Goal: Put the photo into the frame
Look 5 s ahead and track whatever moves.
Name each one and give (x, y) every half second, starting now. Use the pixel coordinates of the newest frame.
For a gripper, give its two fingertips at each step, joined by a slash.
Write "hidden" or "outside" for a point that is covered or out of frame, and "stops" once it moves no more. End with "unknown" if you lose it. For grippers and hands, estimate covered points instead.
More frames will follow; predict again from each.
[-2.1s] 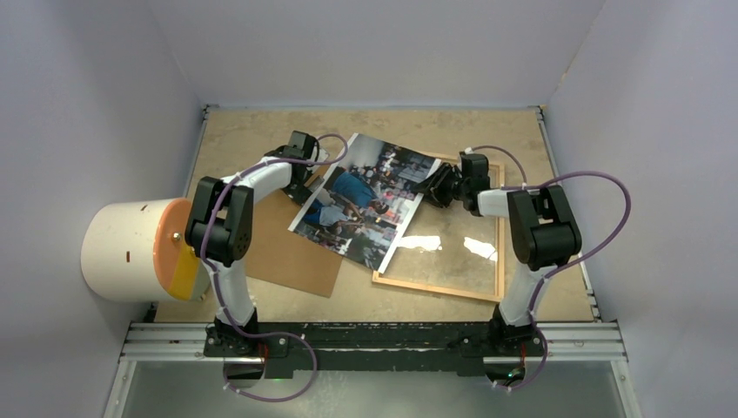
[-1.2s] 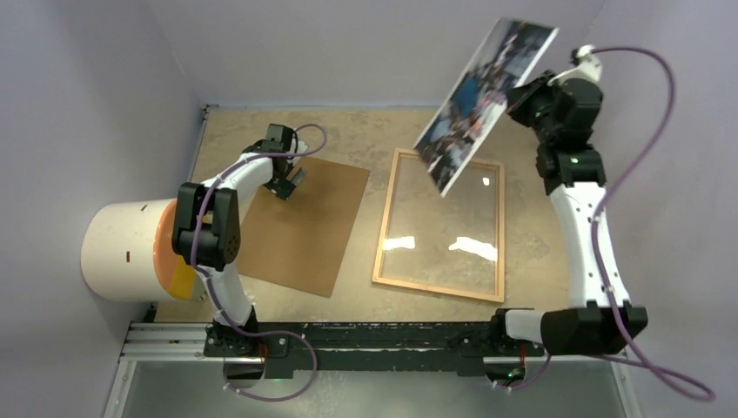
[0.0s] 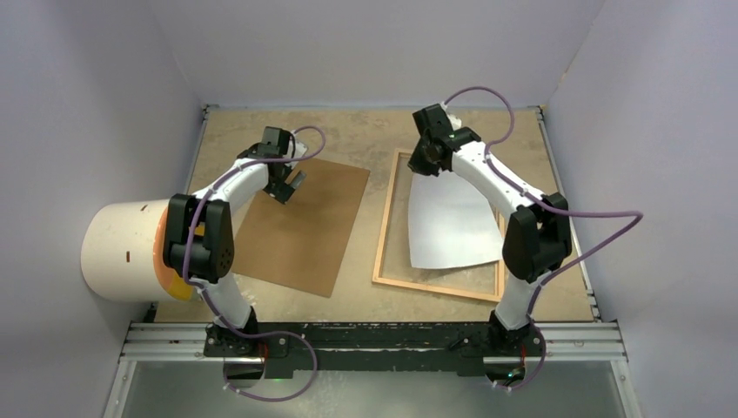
photo print with white back: (453, 216) (447, 229) (445, 229) (446, 230) (444, 227) stops
robot's right gripper: (415, 169)/(415, 169) (423, 178)/(423, 178) (418, 185)/(418, 185) (416, 184)/(416, 184) (397, 179)/(422, 195) (415, 153)/(439, 171) (430, 152)/(448, 166) (432, 153)/(448, 166) (435, 142)/(449, 155) (434, 154)/(447, 166) (434, 155)/(447, 167)

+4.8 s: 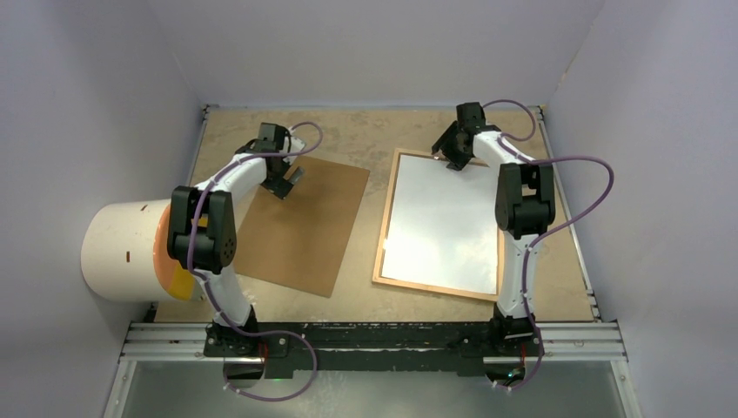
photo print with white back: (444, 224) (444, 224) (444, 224) (444, 224) (444, 226) (444, 226) (446, 226) (439, 223) (426, 225) (414, 226) (415, 226)
wooden picture frame: (444, 224) (444, 224) (444, 224) (444, 224) (444, 226) (444, 226) (446, 226) (439, 223) (426, 225) (414, 226) (415, 226)
brown backing board: (301, 222) (301, 222) (301, 222) (301, 222) (301, 222) (301, 222) (300, 221) (291, 214) (272, 200) stops
robot's left gripper: (251, 175)/(278, 193) (249, 175)/(276, 193) (243, 170)/(270, 188) (249, 175)/(277, 193) (338, 203)/(351, 234) (365, 244)/(367, 278) (373, 250)/(375, 285) (329, 195)/(342, 225) (312, 171)/(328, 197) (308, 161)/(326, 185) (311, 158)/(330, 182)
robot's right gripper: (434, 154)/(447, 166) (435, 157)/(448, 169) (432, 152)/(447, 165) (429, 134)/(444, 147) (437, 144)/(451, 156) (444, 145)/(458, 157) (459, 147)/(473, 159) (488, 170)/(500, 182) (490, 197)/(499, 210) (478, 216)/(495, 234) (481, 218)/(500, 234)

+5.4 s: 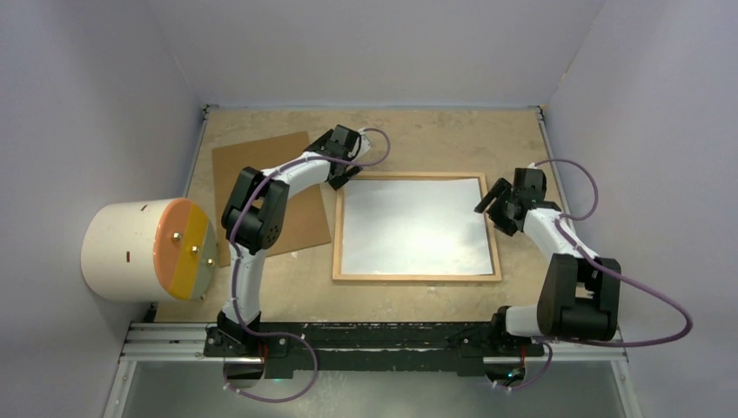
robot's right gripper: (477, 209)/(495, 224) (475, 212)/(491, 226) (478, 210)/(493, 223) (476, 210)/(490, 223) (473, 205)/(485, 216) (456, 215)/(466, 226) (472, 189)/(491, 206) (472, 199)/(490, 214) (469, 198)/(487, 213) (456, 199)/(469, 212) (481, 193)/(502, 215)

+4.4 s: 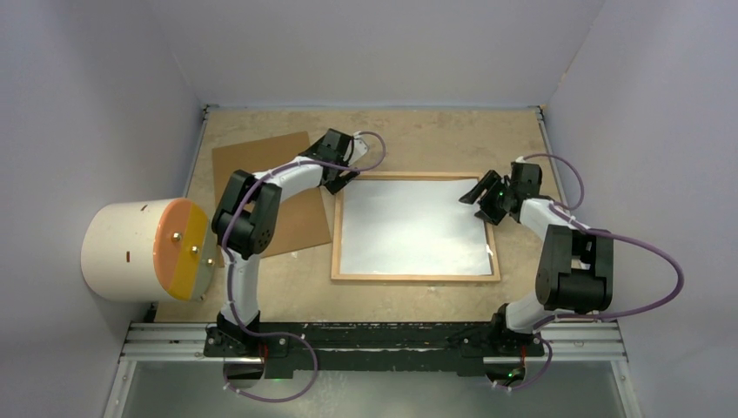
photo print with white back: (414, 226) (414, 226) (414, 226) (411, 211) (406, 191) (406, 189) (406, 198) (403, 215) (394, 238) stops
wooden picture frame: (414, 226) (414, 226) (414, 226) (411, 211) (406, 191) (406, 187) (405, 197) (403, 215) (393, 238) stops
brown backing board: (269, 197) (269, 197) (269, 197) (267, 197) (264, 196) (265, 196) (263, 196) (260, 196) (252, 194) stops
robot's left gripper: (313, 161)/(332, 185) (312, 163)/(332, 187) (314, 178)/(333, 204) (310, 177)/(328, 203) stops
robot's right gripper: (461, 199)/(475, 212) (471, 195)/(492, 216) (473, 212)/(493, 234) (474, 190)/(484, 212) (487, 151)/(480, 163) (461, 130)/(468, 144) (461, 141)/(477, 159) (461, 188)/(478, 206) (446, 236)/(466, 253) (443, 244)/(469, 261) (444, 229)/(463, 252)

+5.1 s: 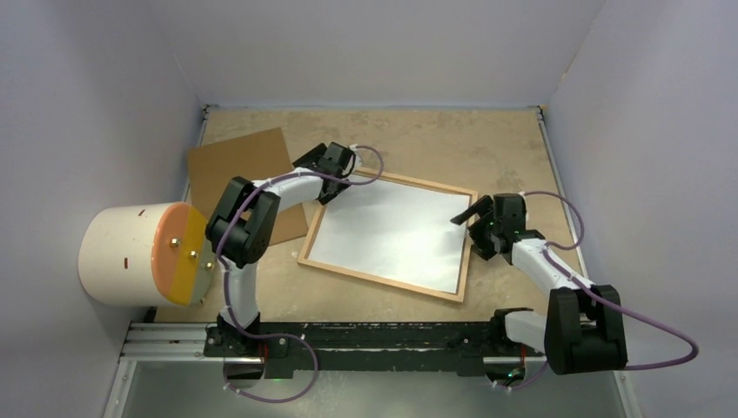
photo print with white back: (392, 233) (390, 205) (389, 177) (394, 199) (397, 216) (394, 211) (392, 211) (392, 216) (391, 216) (389, 215) (389, 193)
wooden picture frame: (392, 233) (390, 205) (387, 176) (398, 200) (407, 221) stops
robot's left gripper: (304, 171)/(322, 197) (310, 164)/(327, 190) (339, 173)/(358, 196) (341, 184)/(360, 208) (339, 147)/(362, 174) (366, 108)/(377, 147) (410, 138)/(391, 179) (426, 125)/(405, 163) (427, 146)/(405, 168) (401, 157)/(399, 158) (377, 118)/(375, 119)
robot's right gripper: (447, 218)/(463, 242) (454, 147)/(442, 156) (448, 141)/(429, 145) (419, 143)/(410, 160) (411, 162)/(409, 182) (408, 169)/(408, 189) (407, 167)/(407, 187) (405, 167)/(406, 186) (403, 166)/(404, 185) (409, 168)/(411, 187) (428, 193)/(434, 211)

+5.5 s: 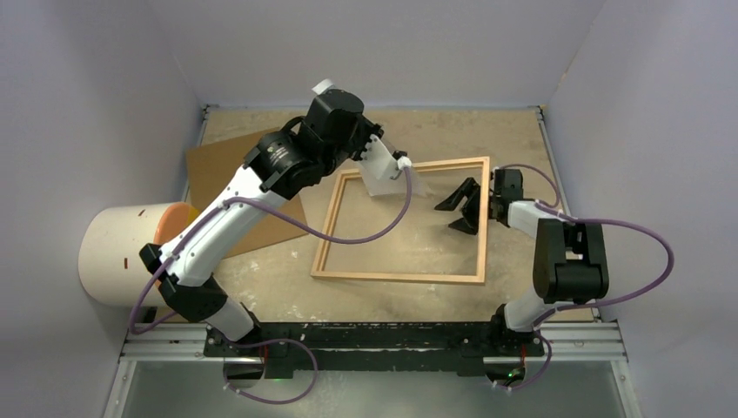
photo print with white back: (389, 169) (390, 168) (391, 171) (390, 163) (389, 154) (375, 159) (356, 171) (349, 186) (349, 200) stops
wooden picture frame: (405, 221) (397, 223) (392, 228) stops
robot's left gripper: (351, 103)/(350, 105) (346, 107)/(345, 108) (344, 105)/(344, 107) (356, 101)/(356, 103) (330, 118)/(331, 120) (332, 121)/(333, 123) (310, 172)/(311, 172) (294, 189)/(295, 189) (289, 206)/(290, 206) (289, 209)/(290, 209) (281, 203)/(290, 202)
robot's right gripper: (436, 207)/(448, 223) (465, 217)/(484, 233) (492, 212)/(515, 229) (476, 159)/(498, 176) (454, 156)/(466, 154) (467, 142)/(475, 152) (494, 143)/(506, 165) (464, 166)/(475, 186) (415, 187)/(429, 204) (403, 183)/(412, 198) (400, 181)/(401, 193)

